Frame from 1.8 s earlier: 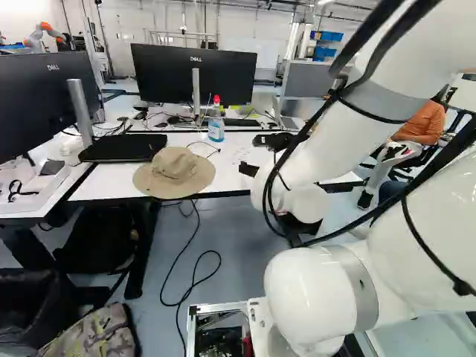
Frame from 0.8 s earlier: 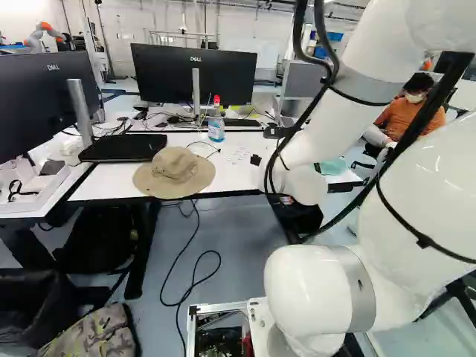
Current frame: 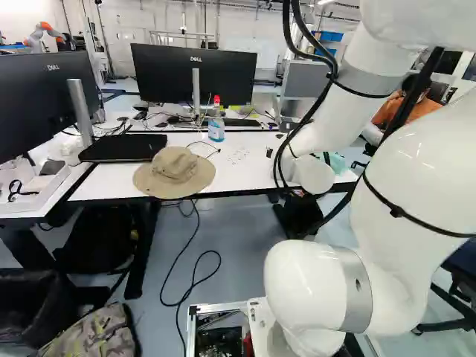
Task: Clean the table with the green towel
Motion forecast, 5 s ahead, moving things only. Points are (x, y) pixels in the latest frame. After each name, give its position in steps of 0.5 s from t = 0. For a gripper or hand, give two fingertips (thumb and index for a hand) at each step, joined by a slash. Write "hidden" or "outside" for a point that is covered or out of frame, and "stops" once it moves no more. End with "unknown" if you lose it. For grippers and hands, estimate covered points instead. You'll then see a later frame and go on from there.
green towel: (325, 164) (325, 164) (325, 164) (325, 164) (325, 164) (325, 164) (325, 164) (324, 163) (320, 162) (316, 158) (308, 149)
robot's right gripper: (273, 152)/(303, 156) (284, 144)/(314, 149) (293, 144)/(323, 150) (301, 144)/(332, 150) (308, 148)/(339, 155) (312, 154)/(341, 162) (306, 157)/(334, 165) (306, 158)/(331, 164) (314, 161)/(321, 163) (315, 156)/(320, 157) (308, 145)/(312, 146)

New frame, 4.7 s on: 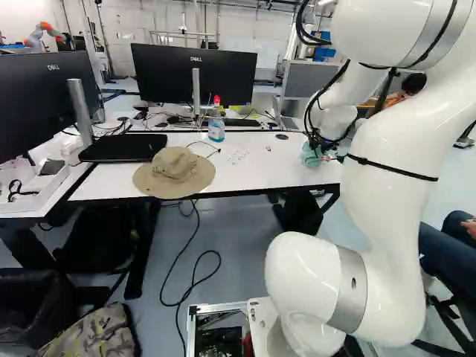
green towel: (313, 155) (304, 145) (295, 137) (284, 134) (277, 134) (274, 139) (271, 143) (269, 145) stops
white game controller: (474, 222) (467, 225) (461, 227) (465, 225) stops
human hand on the left: outside outside (461, 222)/(452, 225) (466, 220)/(459, 223) (470, 220)/(463, 222) (470, 220)/(463, 222) (472, 220)/(467, 222) stops
human hand on the right: (469, 222)/(461, 224) (467, 226)/(452, 229) (466, 229)/(446, 233) (469, 227)/(449, 231) (471, 226)/(452, 231) (471, 226)/(452, 230) (472, 226)/(454, 229) stops
robot's right gripper: (313, 151)/(317, 152) (304, 141)/(308, 142) (294, 133)/(299, 134) (284, 130)/(288, 131) (276, 130)/(280, 131) (275, 135)/(279, 135) (270, 138)/(274, 139) (269, 142)/(273, 142) (269, 145)/(273, 145) stops

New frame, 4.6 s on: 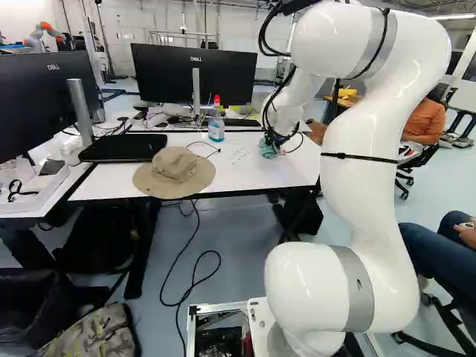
green towel: (269, 147) (268, 146) (266, 145) (264, 145) (259, 147) (262, 148) (265, 148) (264, 146) (262, 144) (260, 145) (258, 148)
robot's right gripper: (269, 147)/(273, 148) (269, 148)/(273, 148) (268, 146)/(271, 146) (261, 144)/(265, 144) (255, 146)/(259, 146) (261, 148)/(265, 149) (270, 148)/(274, 149) (271, 145)/(275, 145) (263, 143)/(267, 143) (256, 144)/(260, 144) (258, 147)/(262, 148)

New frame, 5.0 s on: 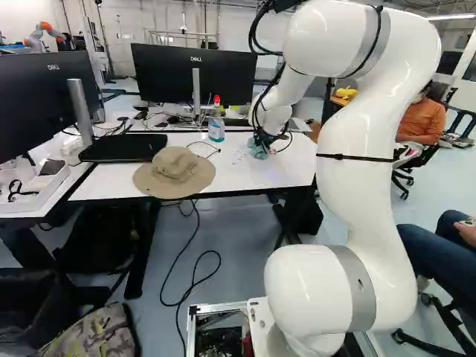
green towel: (258, 148) (261, 152) (263, 155) (266, 159) (266, 163) (267, 153) (259, 144) (250, 143) (246, 146) stops
white game controller: (469, 224) (461, 226) (454, 228) (446, 231) (437, 230) (434, 229) (435, 226) (436, 224) (438, 224) (446, 227) (455, 230)
human hand on the left: (472, 219)/(467, 222) (465, 221)/(456, 221) (458, 223)/(445, 221) (451, 225)/(434, 221) (440, 222)/(430, 217) (434, 222)/(416, 224) (434, 218)/(416, 224) (434, 216)/(418, 223) (438, 215)/(419, 222) (446, 218)/(427, 224) (456, 222)/(437, 227)
human hand on the right: (470, 223)/(454, 225) (466, 227)/(446, 229) (462, 231)/(438, 233) (457, 234)/(430, 237) (445, 231)/(423, 239) (441, 231)/(425, 242) (448, 228)/(431, 240) (448, 225)/(432, 238) (448, 224)/(433, 237) (455, 228)/(437, 239) (464, 232)/(441, 241)
robot's right gripper: (258, 147)/(262, 148) (263, 148)/(267, 148) (264, 145)/(268, 145) (264, 157)/(269, 157) (265, 161)/(269, 161) (266, 151)/(270, 151) (258, 141)/(262, 141) (249, 139)/(253, 139) (246, 144)/(250, 144) (245, 147)/(249, 147) (245, 148)/(249, 148)

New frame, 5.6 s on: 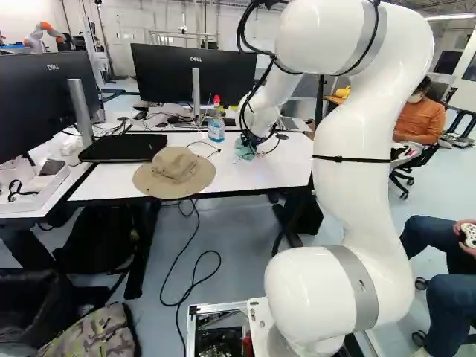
green towel: (245, 148) (244, 147) (240, 146) (235, 148) (237, 151) (243, 153) (243, 151) (240, 148) (238, 146) (232, 149) (233, 152)
human hand on the left: (472, 226)/(457, 231) (475, 230)/(468, 235) outside outside outside outside outside outside outside outside outside
robot's right gripper: (245, 149)/(249, 149) (245, 148)/(249, 148) (238, 146)/(242, 146) (231, 148)/(235, 148) (234, 152)/(238, 152) (244, 154)/(248, 154) (250, 151)/(254, 152) (245, 148)/(249, 148) (236, 147)/(240, 147) (229, 149)/(233, 149) (229, 154)/(233, 153)

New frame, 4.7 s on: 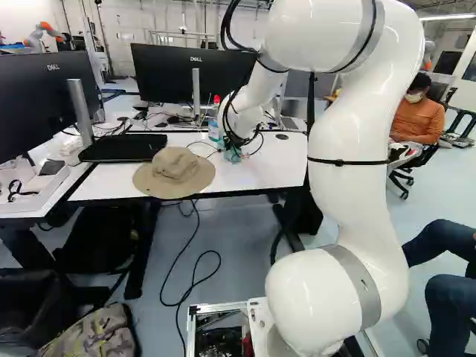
green towel: (231, 150) (234, 154) (241, 155) (246, 154) (246, 154) (246, 155) (245, 156) (249, 157) (254, 158) stops
white game controller: hidden hidden (475, 234) (468, 230) (460, 226) (455, 225) (449, 224) hidden hidden hidden hidden
human hand on the left: outside outside (475, 228)/(467, 234) (469, 224)/(455, 227) (462, 220)/(447, 221) (458, 219)/(446, 218) (453, 217)/(444, 216) outside outside outside outside
human hand on the right: outside outside (475, 241)/(468, 245) (472, 233)/(456, 238) (467, 228)/(446, 234) (463, 226)/(441, 233) (459, 225)/(437, 232) (460, 226)/(439, 234) (462, 227)/(444, 236) (464, 229)/(448, 238) (463, 229)/(445, 237)
robot's right gripper: (228, 151)/(232, 150) (232, 155)/(236, 155) (241, 155)/(246, 155) (246, 153)/(250, 153) (247, 151)/(251, 151) (248, 154)/(252, 154) (245, 155)/(250, 155) (242, 153)/(247, 153) (245, 156)/(250, 156) (257, 157)/(262, 157) (257, 155)/(261, 154)

